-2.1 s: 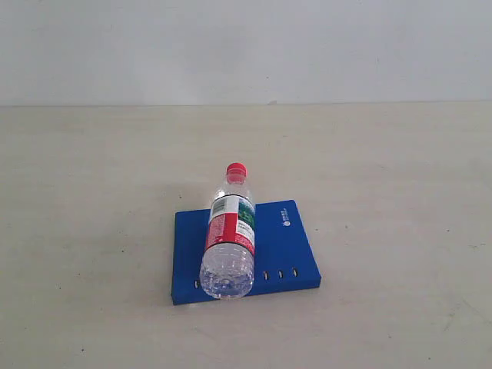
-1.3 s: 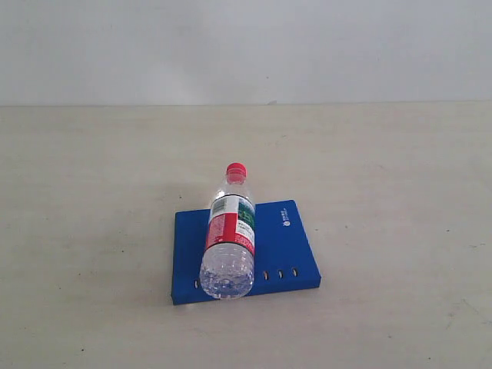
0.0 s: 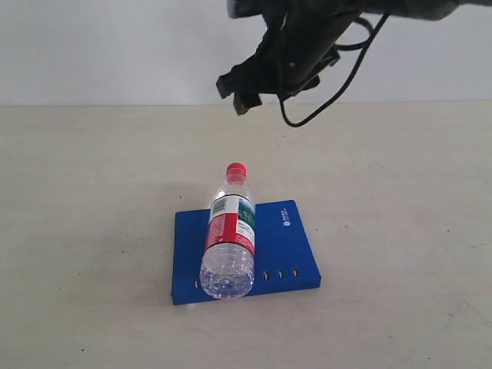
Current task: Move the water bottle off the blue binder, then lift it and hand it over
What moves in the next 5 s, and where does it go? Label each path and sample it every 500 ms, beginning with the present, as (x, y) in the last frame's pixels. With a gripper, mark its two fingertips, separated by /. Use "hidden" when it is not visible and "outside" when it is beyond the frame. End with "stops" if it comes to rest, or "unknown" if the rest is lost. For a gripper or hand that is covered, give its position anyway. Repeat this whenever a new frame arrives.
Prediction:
clear water bottle with red cap: (229, 233) (229, 233) (203, 195) (195, 159) (259, 166) (253, 153) (248, 147) (235, 141) stops
robot's right gripper: (238, 113)/(276, 101) (221, 173)/(260, 167) (231, 166)/(239, 164) (268, 116)/(276, 113) (328, 60)/(328, 60) (327, 161)/(331, 106) (308, 155)/(307, 102) (301, 178)/(303, 159) (262, 154)/(276, 120) (287, 121)/(312, 99) (275, 166)/(288, 136)

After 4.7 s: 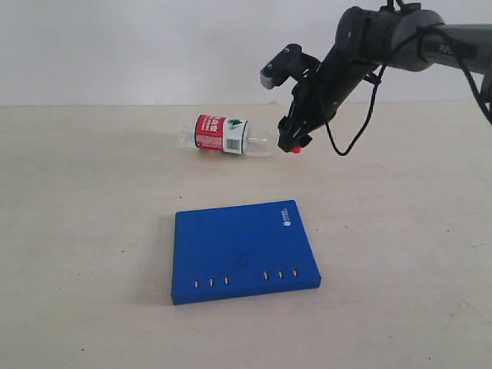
clear water bottle with red cap: (234, 138) (233, 141) (236, 151) (245, 123) (234, 124) (225, 132) (229, 129) (234, 124) (241, 121) (257, 124) (273, 128)
robot's right gripper: (284, 147)/(304, 122) (276, 162)/(282, 146) (284, 168)/(291, 153) (293, 115)/(303, 101) (298, 89)/(298, 89) (227, 116)/(270, 110) (200, 133)/(241, 124) (222, 157)/(253, 147) (225, 131)/(255, 116) (236, 121)/(265, 103) (275, 145)/(303, 126)

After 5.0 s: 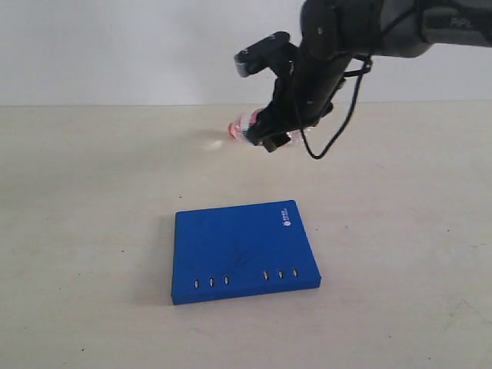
clear water bottle with red cap: (273, 128) (341, 177) (351, 189) (360, 202) (353, 192) (294, 151) (253, 121) (250, 113) stops
robot's right gripper: (275, 145)/(303, 126) (363, 213)/(387, 191) (352, 203)/(383, 165) (299, 179)/(325, 156) (292, 169)/(309, 155) (244, 78)/(262, 68) (240, 78)/(257, 69) (234, 79)/(266, 63) (280, 81)/(312, 63) (308, 170)/(308, 170) (299, 209)/(299, 209)

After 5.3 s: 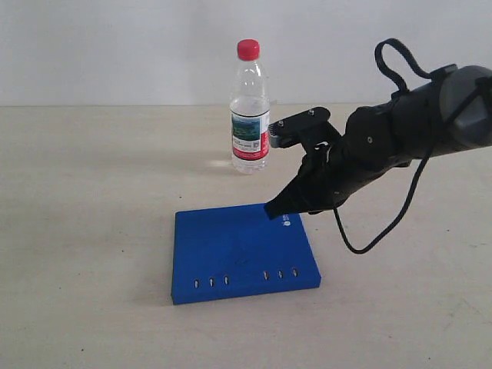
blue binder: (244, 252) (232, 254) (191, 262) (181, 264) (178, 264) (177, 264) (176, 265) (125, 295) (104, 302) (110, 299) (120, 296)
robot's left gripper: outside outside outside outside outside (79, 303)/(82, 304) (107, 310)/(110, 311) (66, 299)/(69, 299) (34, 289)/(37, 289) (23, 315)/(26, 314) (70, 275)/(73, 275)
robot's right gripper: (299, 204)/(299, 204) (320, 238)/(320, 237) (259, 294)/(259, 294) (236, 229)/(236, 229) (257, 224)/(258, 224) (266, 206)/(266, 206) (246, 229)/(246, 229) (209, 308)/(209, 308) (185, 294)/(185, 294) (180, 275)/(180, 275) (229, 247)/(230, 247)

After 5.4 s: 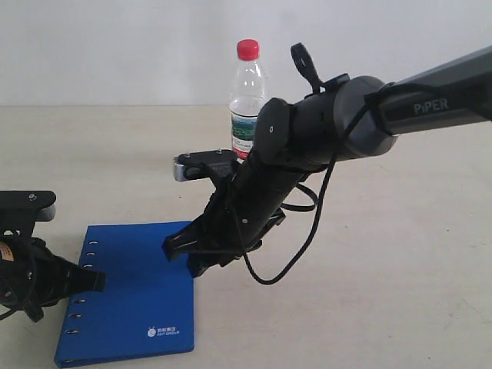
blue binder: (129, 293) (129, 291) (129, 285) (132, 278) (134, 273) (142, 259) (136, 242) (148, 284) (148, 284) (153, 281) (157, 270)
robot's left gripper: (71, 288)/(75, 288) (71, 288)/(75, 288) (71, 289)/(74, 290) (70, 291)/(73, 291) (71, 290)/(74, 290) (72, 290)/(75, 290) outside/(25, 240) (26, 250)/(88, 237) (52, 321)/(57, 321) (97, 317)/(99, 317) (84, 291)/(87, 291)
robot's right gripper: (190, 271)/(216, 261) (161, 274)/(188, 268) (148, 249)/(176, 243) (144, 249)/(171, 245) (91, 250)/(120, 247) (140, 261)/(142, 261) (131, 202)/(132, 202) (146, 206)/(146, 206) (224, 220)/(224, 220) (243, 223)/(244, 223) (243, 240)/(243, 240)

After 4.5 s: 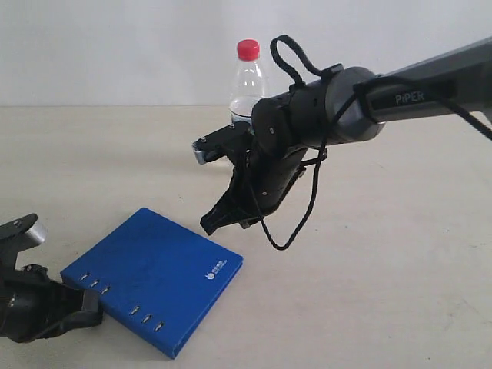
blue binder: (153, 281) (157, 270) (148, 272) (138, 278) (142, 279) (144, 280) (143, 278) (141, 276) (142, 273) (144, 269) (146, 267)
robot's left gripper: (97, 317)/(99, 317) (84, 291)/(87, 291) (92, 257)/(95, 256) (99, 255)/(101, 254) (72, 259)/(75, 259) (84, 283)/(86, 283) (87, 286)/(89, 285) (85, 286)/(87, 286) (80, 284)/(83, 284) (81, 283)/(84, 283) (88, 284)/(91, 284)
robot's right gripper: (243, 223)/(244, 223) (243, 240)/(243, 240) (216, 285)/(216, 285) (209, 289)/(209, 288) (219, 252)/(222, 251) (192, 267)/(219, 264) (175, 271)/(204, 269) (160, 247)/(190, 246) (140, 231)/(170, 234) (117, 229)/(157, 234) (116, 249)/(158, 253)

